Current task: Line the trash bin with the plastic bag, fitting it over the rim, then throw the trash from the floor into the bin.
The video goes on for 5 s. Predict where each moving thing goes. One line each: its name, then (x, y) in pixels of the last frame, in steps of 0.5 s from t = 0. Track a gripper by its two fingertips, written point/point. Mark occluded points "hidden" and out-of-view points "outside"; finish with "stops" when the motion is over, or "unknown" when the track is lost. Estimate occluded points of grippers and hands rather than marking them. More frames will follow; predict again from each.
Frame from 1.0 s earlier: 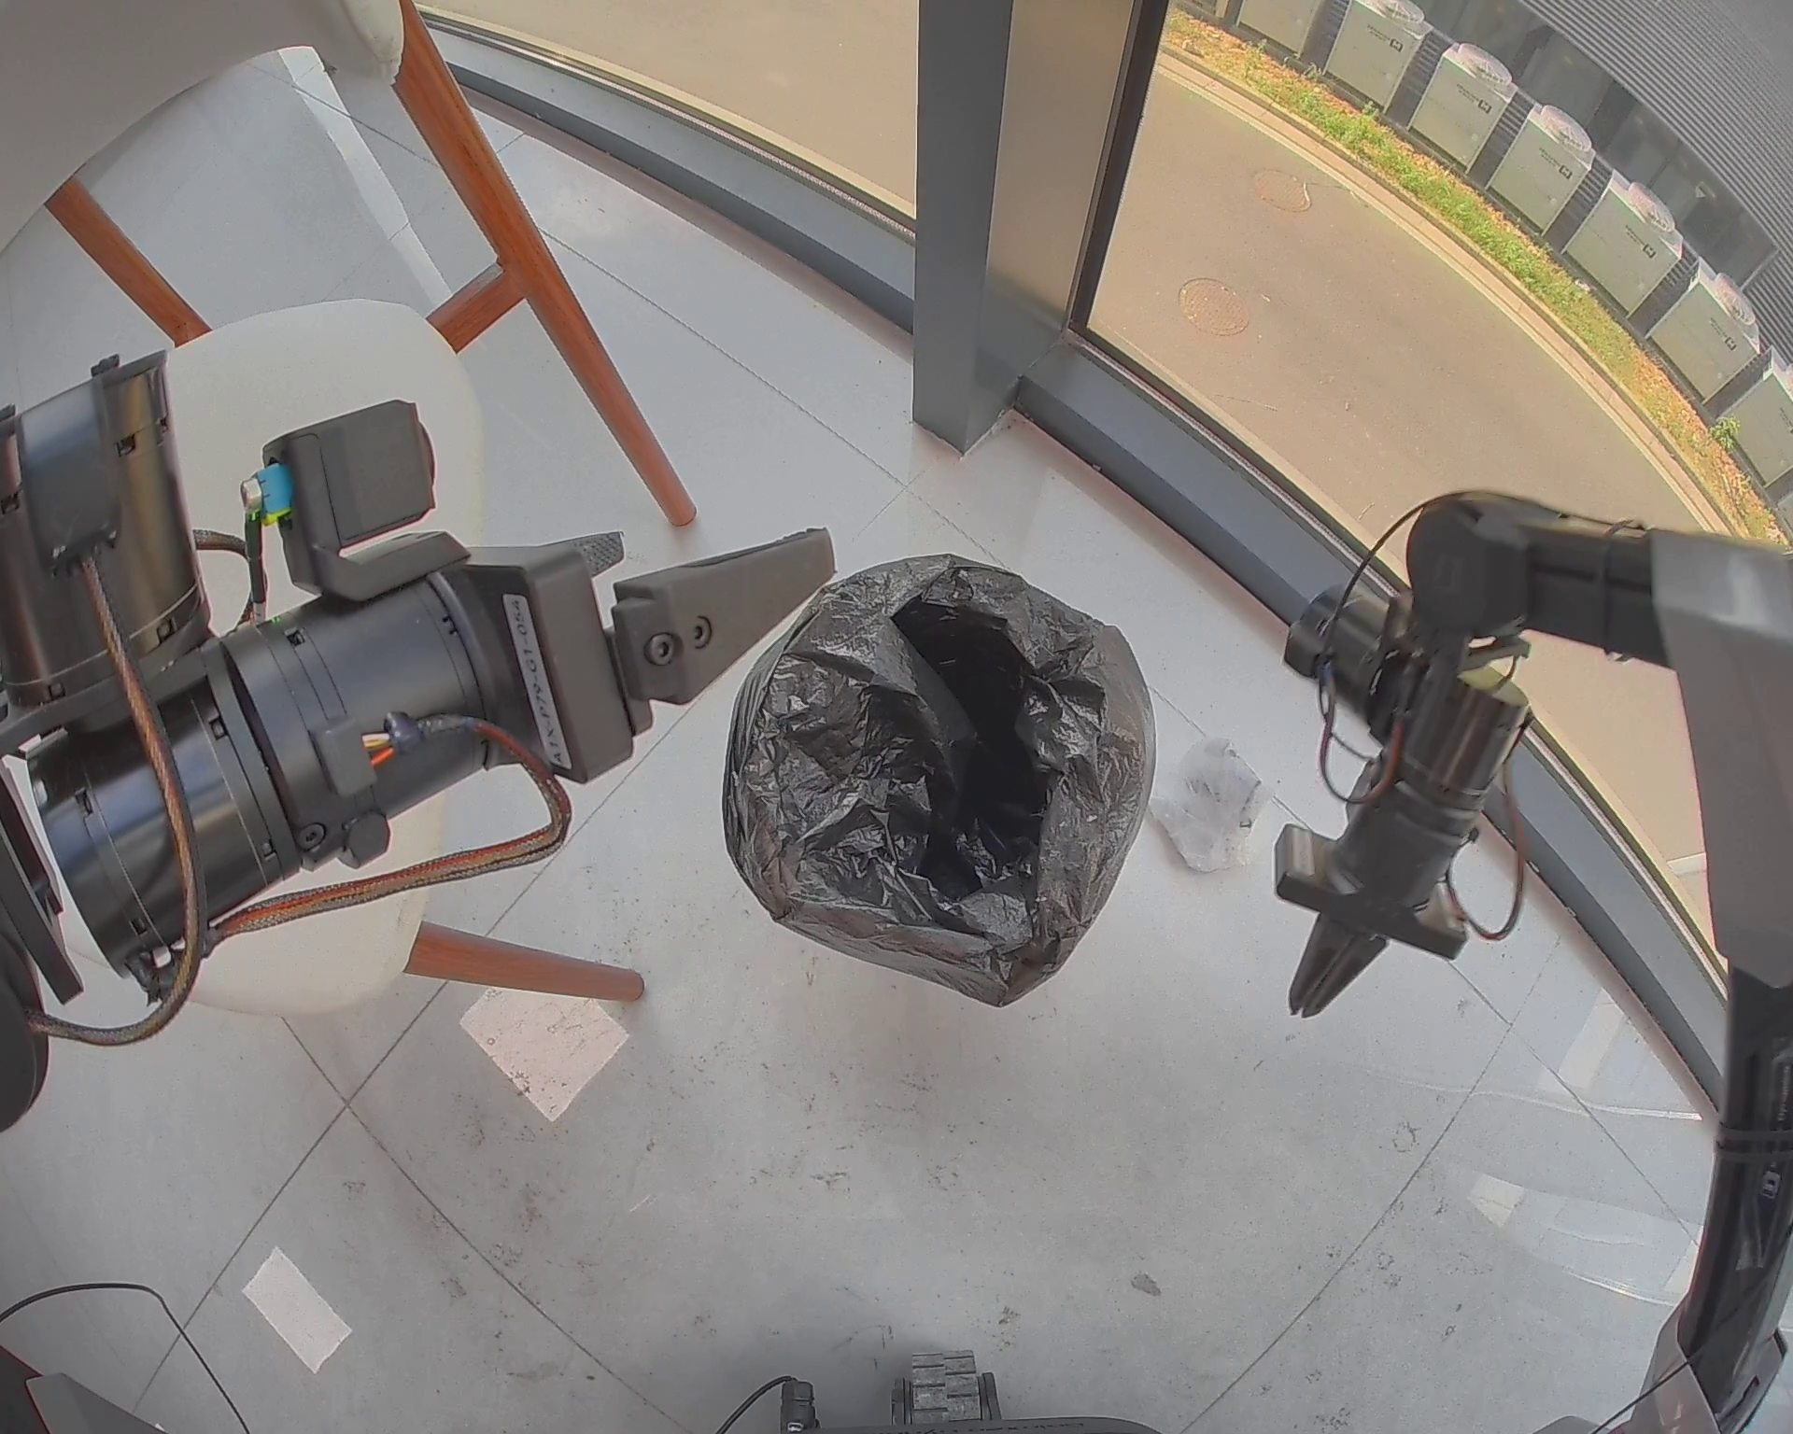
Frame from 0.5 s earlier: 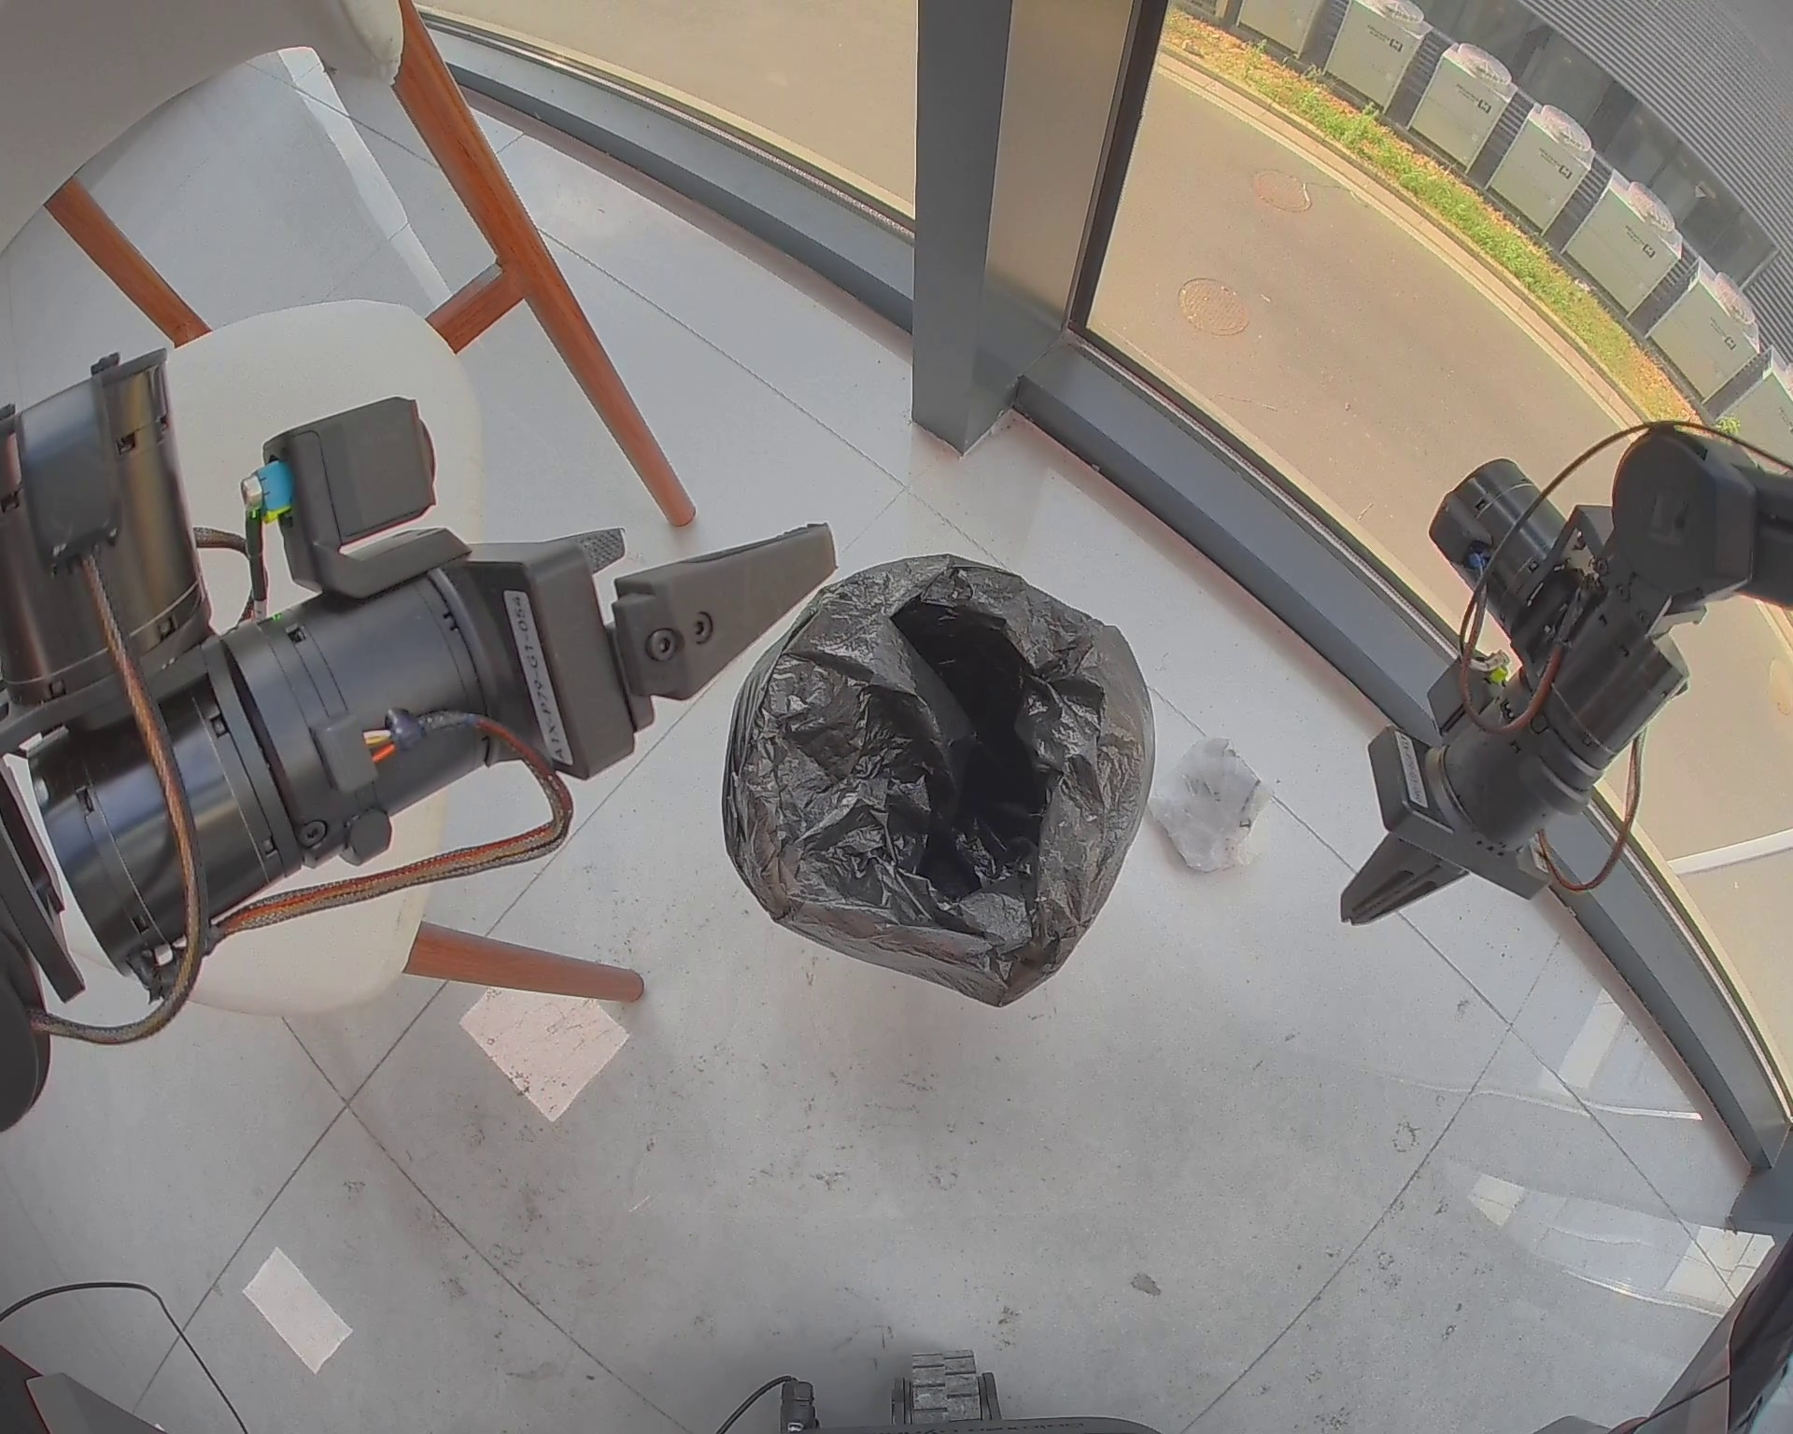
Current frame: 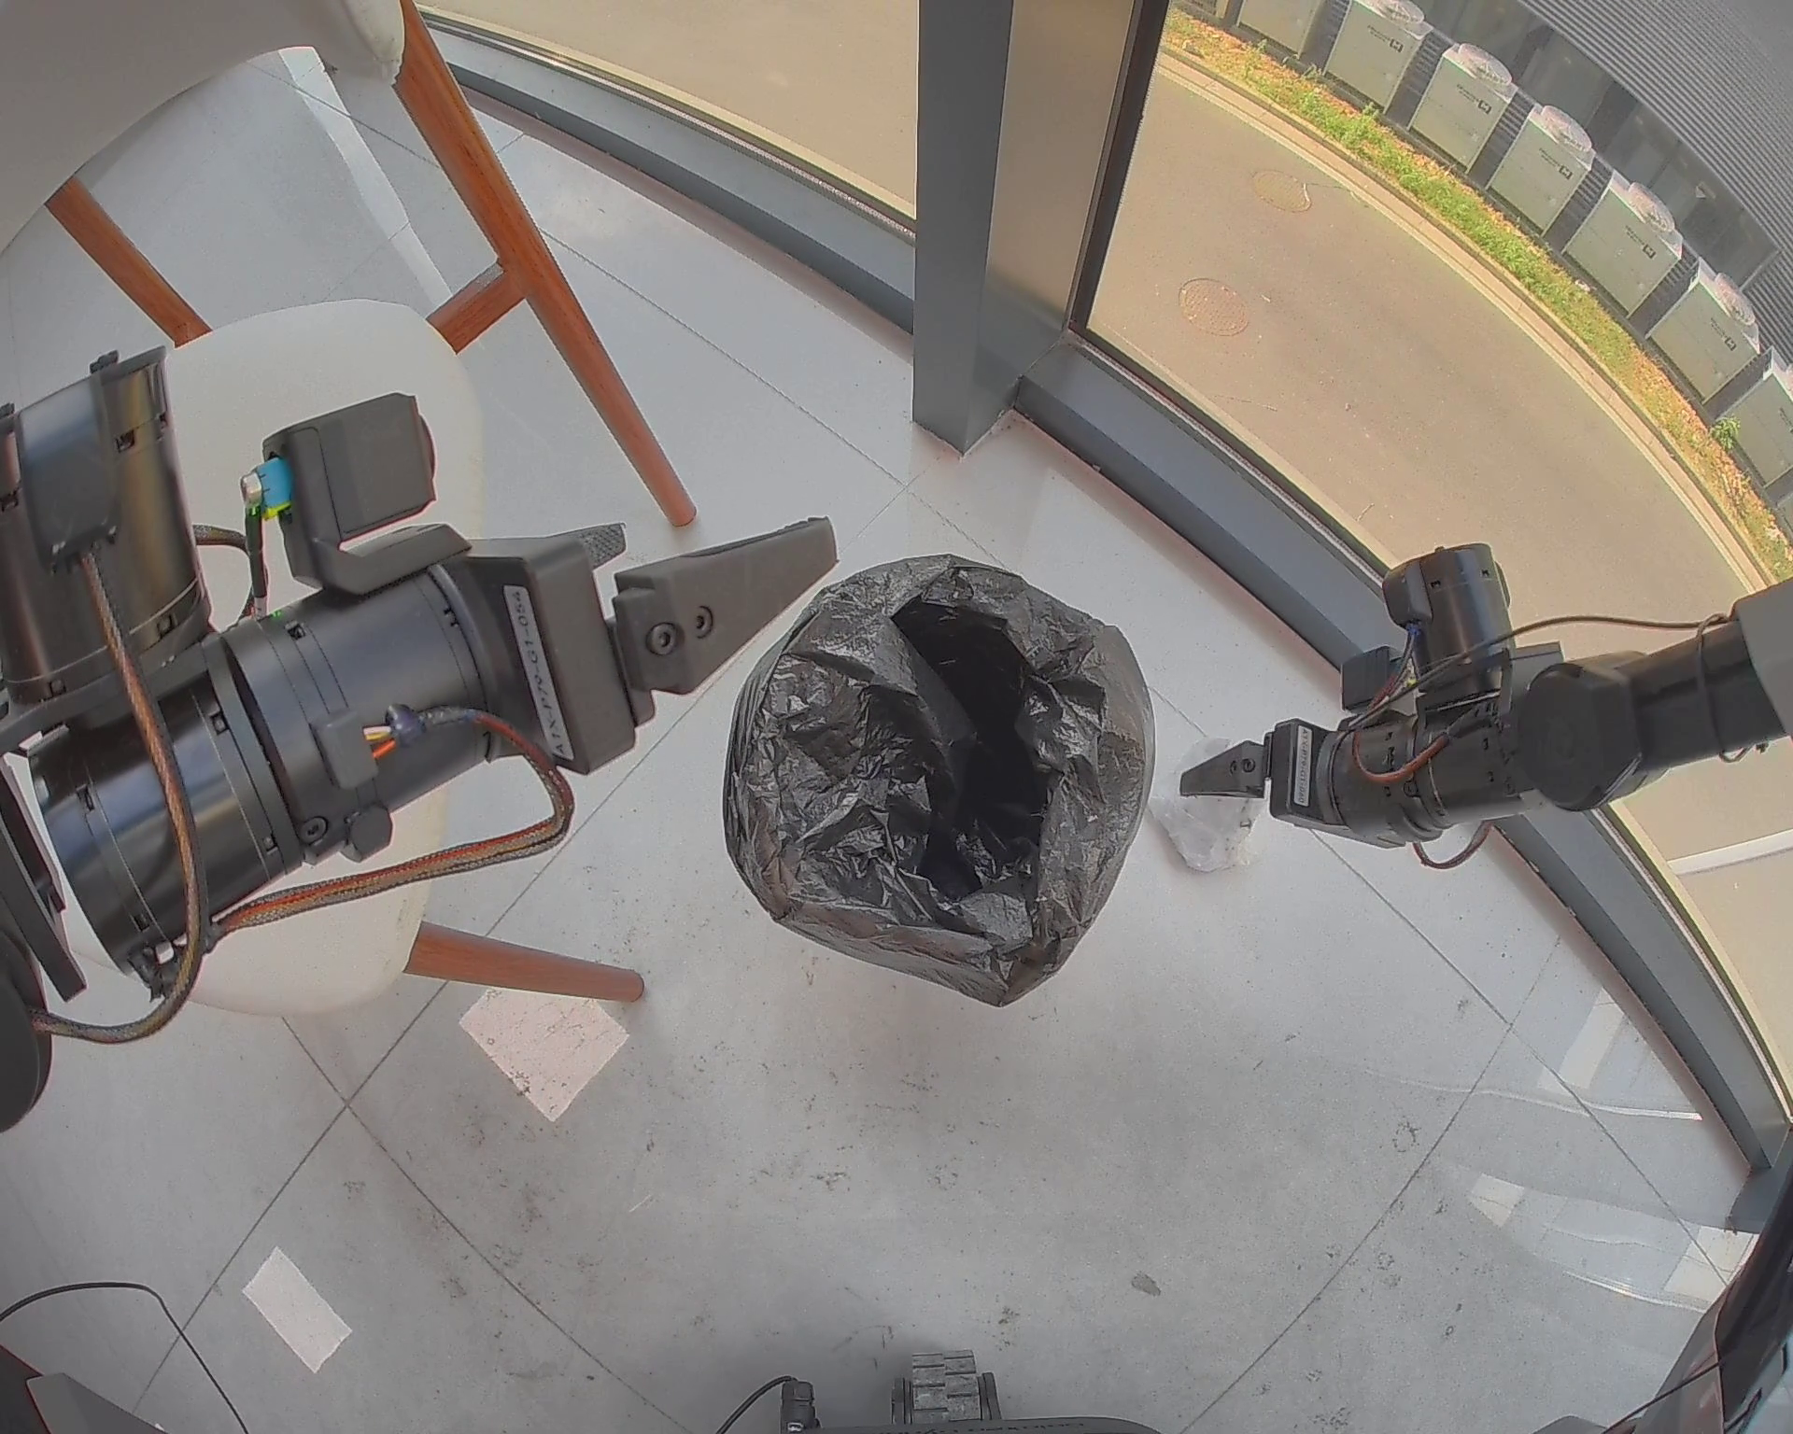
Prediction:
crumpled white plastic trash: (1210, 807) (1210, 807) (1210, 807) (1210, 807) (1196, 795) (1264, 700) (1264, 597) (1135, 686) (1007, 775) (930, 829) (930, 829)
robot's left gripper: (623, 545)/(824, 546) (626, 542)/(826, 543) (629, 549)/(829, 551) (630, 572)/(829, 579) (630, 580)/(829, 590) (629, 580)/(827, 589) (628, 580)/(826, 589) (625, 579)/(823, 587) (609, 526)/(805, 517) (346, 438)/(494, 373) outside
robot's right gripper: (1188, 793)/(1298, 822) (1204, 718)/(1304, 722) (1210, 808)/(1307, 803) (1173, 813)/(1260, 807) (1215, 803)/(1222, 803) (1289, 702)/(1297, 702) (1299, 606)/(1307, 607) (1065, 612)/(1075, 612) (1065, 599)/(1182, 613) (1415, 607)/(1512, 643) (1685, 745)/(1754, 764)

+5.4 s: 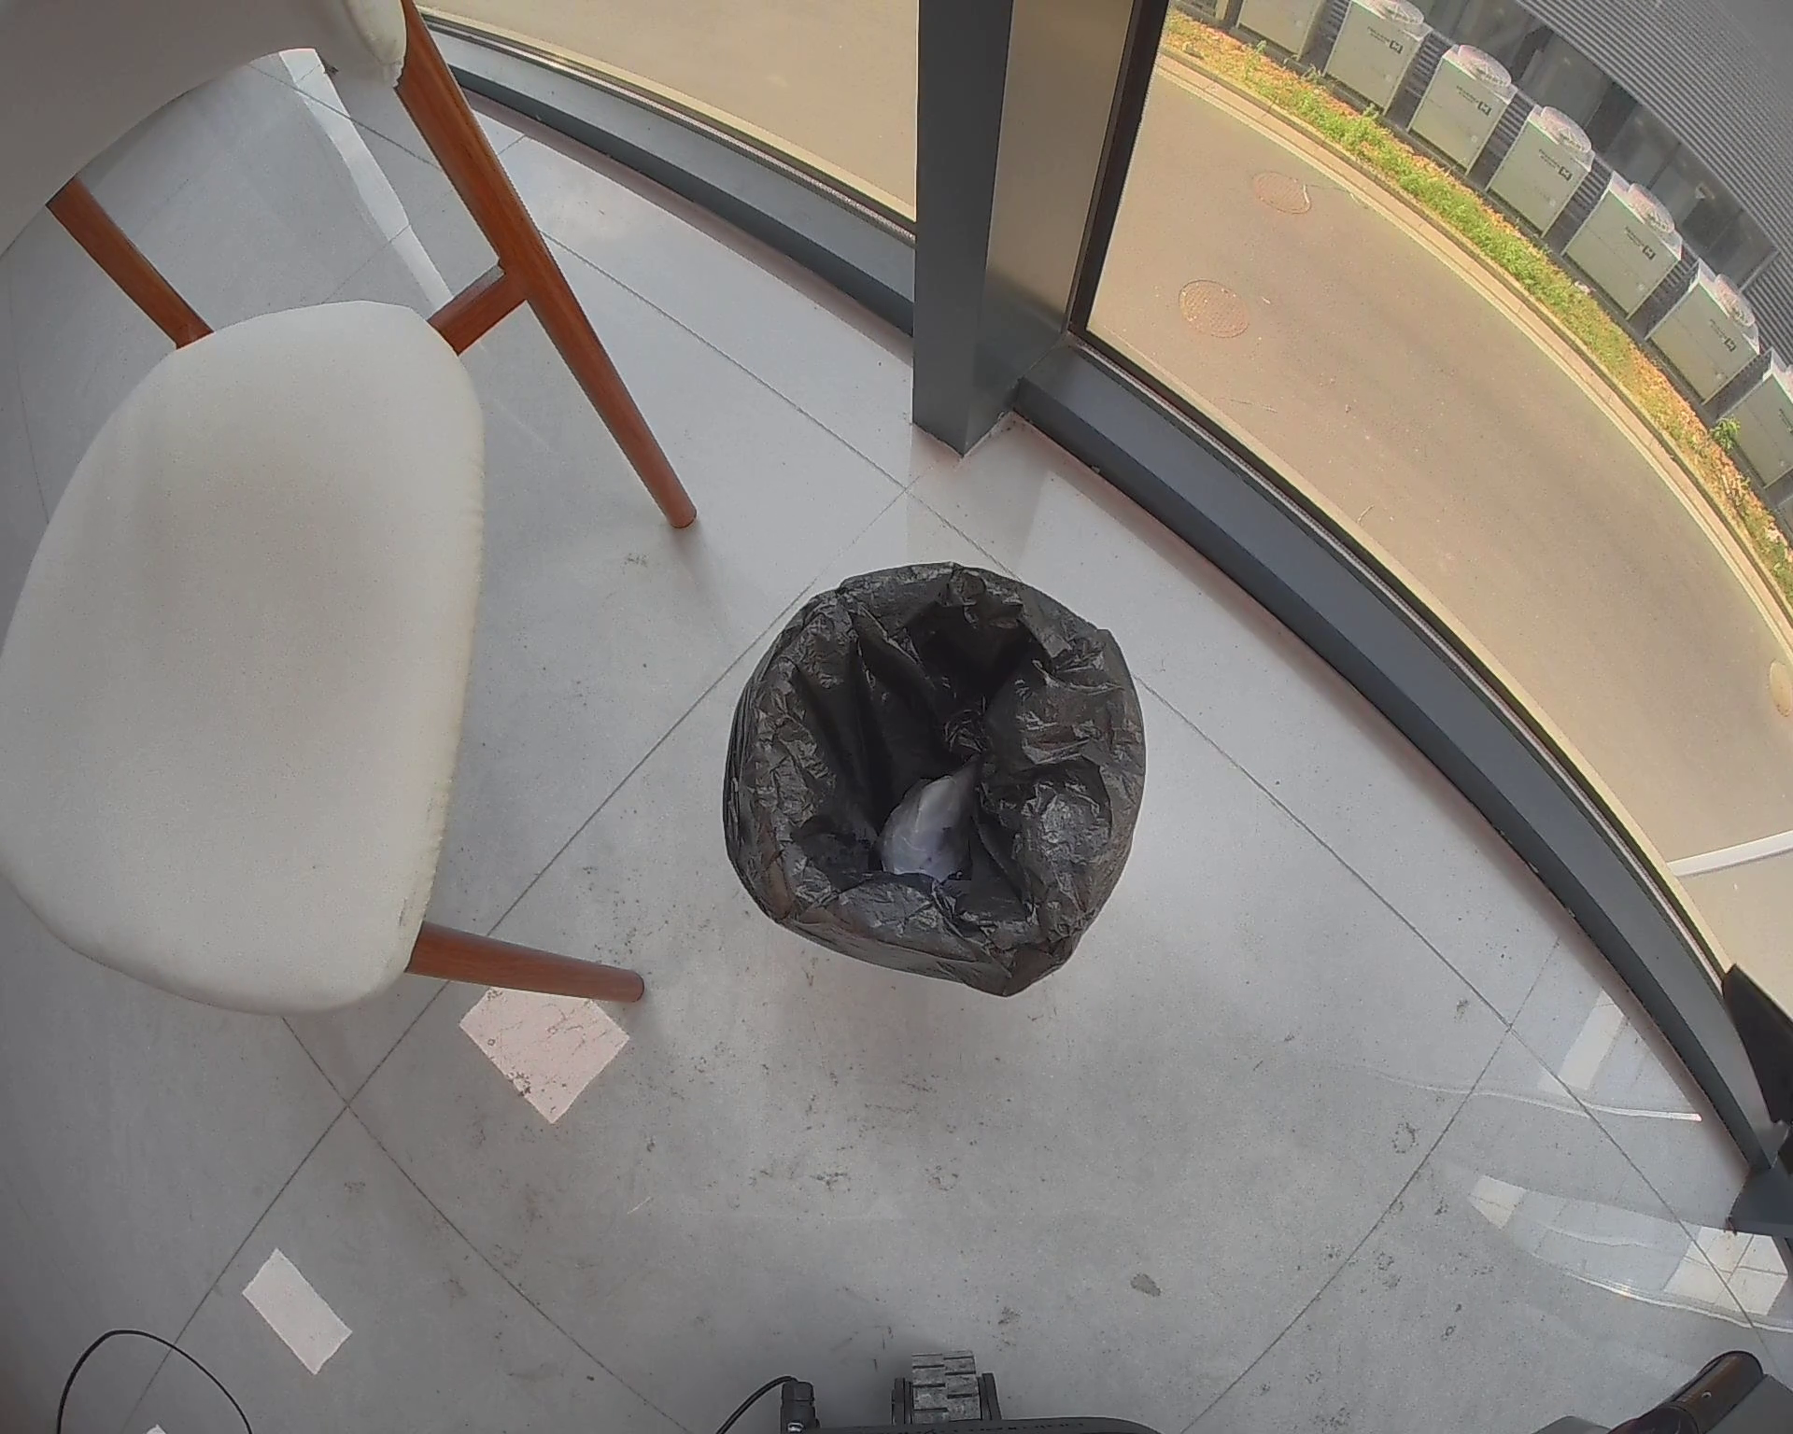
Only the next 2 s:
robot's left gripper: outside outside (79, 1179)/(229, 1267) (130, 1197)/(295, 1336) (77, 1204)/(206, 1257)
robot's right gripper: (1733, 981)/outside (1677, 1168)/(1760, 1094) (1701, 1178)/(1791, 1123) (1677, 1210)/(1778, 1132) (1676, 1211)/(1777, 1132)

